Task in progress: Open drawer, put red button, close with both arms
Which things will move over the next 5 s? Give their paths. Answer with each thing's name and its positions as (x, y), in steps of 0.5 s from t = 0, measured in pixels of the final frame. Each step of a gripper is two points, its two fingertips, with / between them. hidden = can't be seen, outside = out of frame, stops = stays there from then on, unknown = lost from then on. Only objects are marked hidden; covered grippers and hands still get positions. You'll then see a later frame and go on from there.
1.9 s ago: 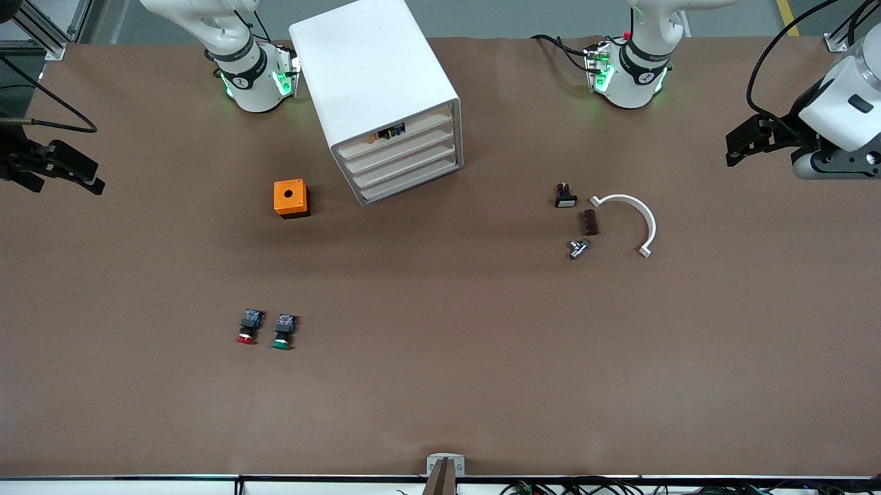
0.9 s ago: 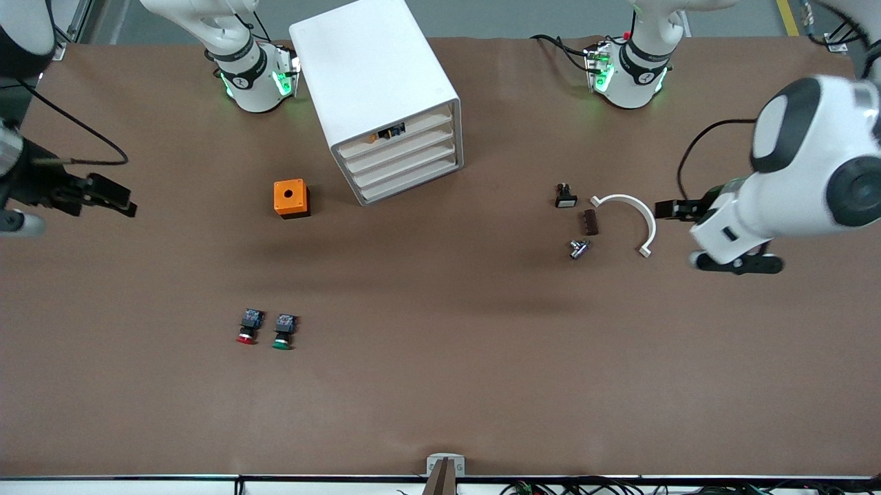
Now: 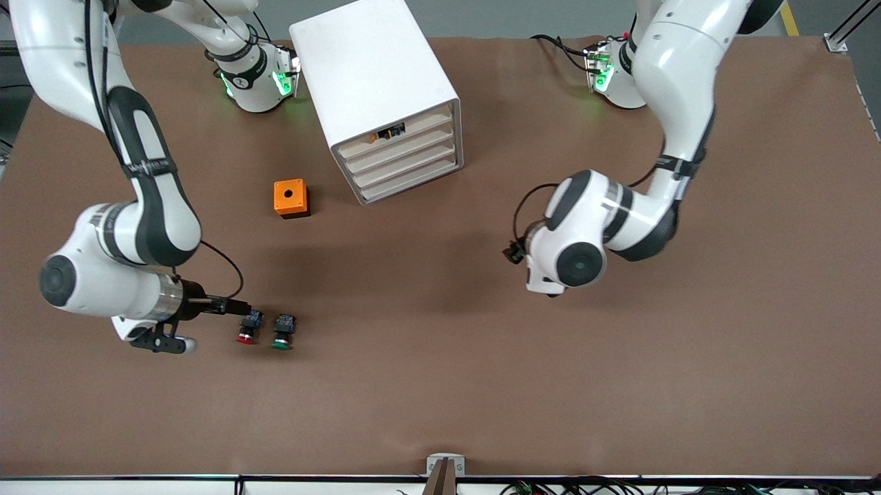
red push button: (249, 326) (249, 326) (249, 326) (248, 327) (245, 327) (230, 313) (215, 280) (255, 249) (319, 225) (367, 213) (399, 204)
white cabinet drawer: (385, 121) (385, 121) (385, 121) (385, 121) (385, 121) (385, 121) (388, 128) (406, 164) (410, 172) stops
robot's left gripper: (512, 242)/(542, 217) (459, 220)/(473, 186) (436, 202)/(435, 169) (426, 181)/(417, 155) (419, 164)/(412, 142) (414, 148)/(410, 136) (413, 146)/(412, 142) (435, 192)/(434, 188) (440, 216)/(436, 198) (472, 256)/(466, 226) (500, 273)/(495, 238)
robot's right gripper: (214, 306)/(248, 310) (236, 312)/(267, 316) (237, 313)/(268, 317) (247, 313)/(263, 316) (245, 315)/(258, 317) (232, 299)/(246, 303) (220, 256)/(234, 265) (266, 225)/(279, 239) (332, 200)/(342, 217) (390, 195)/(398, 212) (413, 191)/(419, 207)

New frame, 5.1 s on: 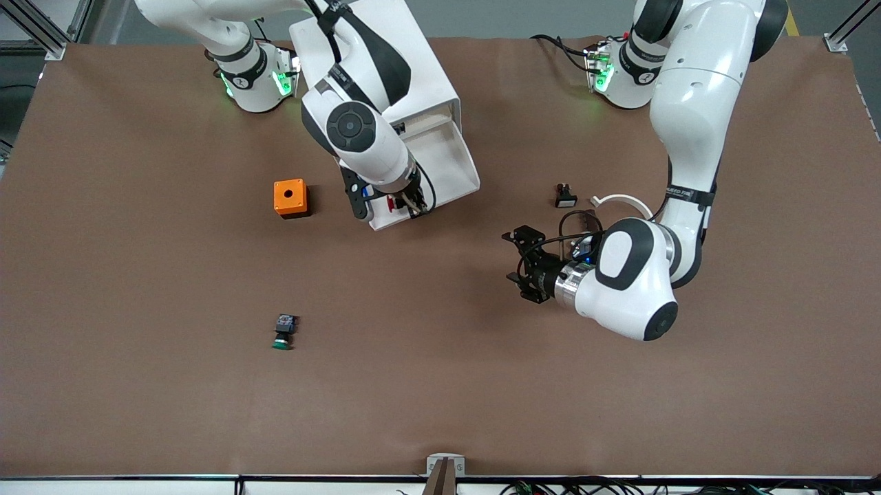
red push button: (402, 202) (407, 199) (411, 199) (410, 198) (409, 197) (403, 188) hidden hidden (388, 150) stops
white cabinet drawer: (410, 172) (410, 172) (410, 172) (409, 170) (408, 169) (403, 159) (389, 130) (385, 121) stops
robot's left gripper: (508, 273)/(504, 236) (509, 257)/(513, 219) (493, 248)/(509, 211) (465, 250)/(491, 220) (437, 235)/(469, 213) (411, 210)/(445, 193) (388, 176)/(422, 160) (386, 171)/(418, 154) (443, 226)/(480, 203) (539, 222)/(586, 203) (683, 203)/(736, 190)
robot's right gripper: (416, 189)/(422, 205) (421, 188)/(427, 204) (398, 184)/(411, 221) (293, 212)/(326, 243) (188, 237)/(229, 257) (92, 232)/(140, 242) (67, 208)/(118, 214) (55, 205)/(107, 211) (34, 206)/(89, 210) (28, 206)/(84, 210) (21, 205)/(77, 210)

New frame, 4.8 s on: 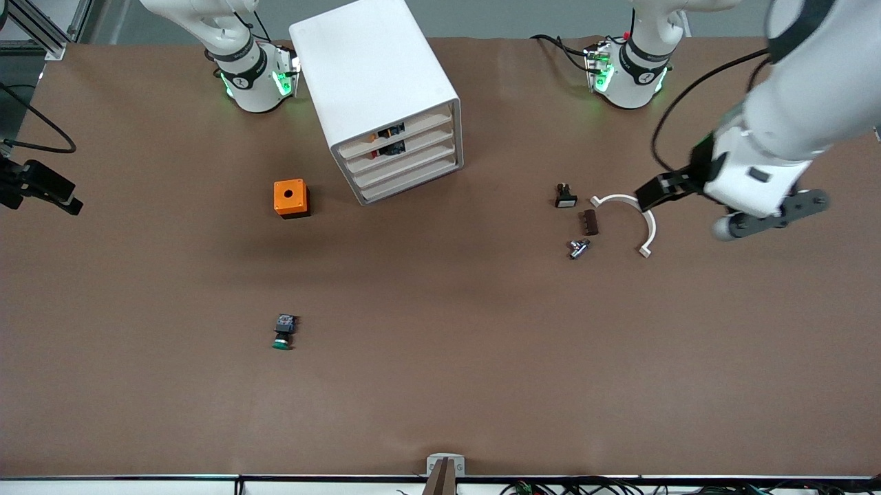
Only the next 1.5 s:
robot's left gripper: (643, 207)/(694, 191) (719, 172)/(775, 164) (725, 138)/(783, 134) (727, 142)/(786, 139)

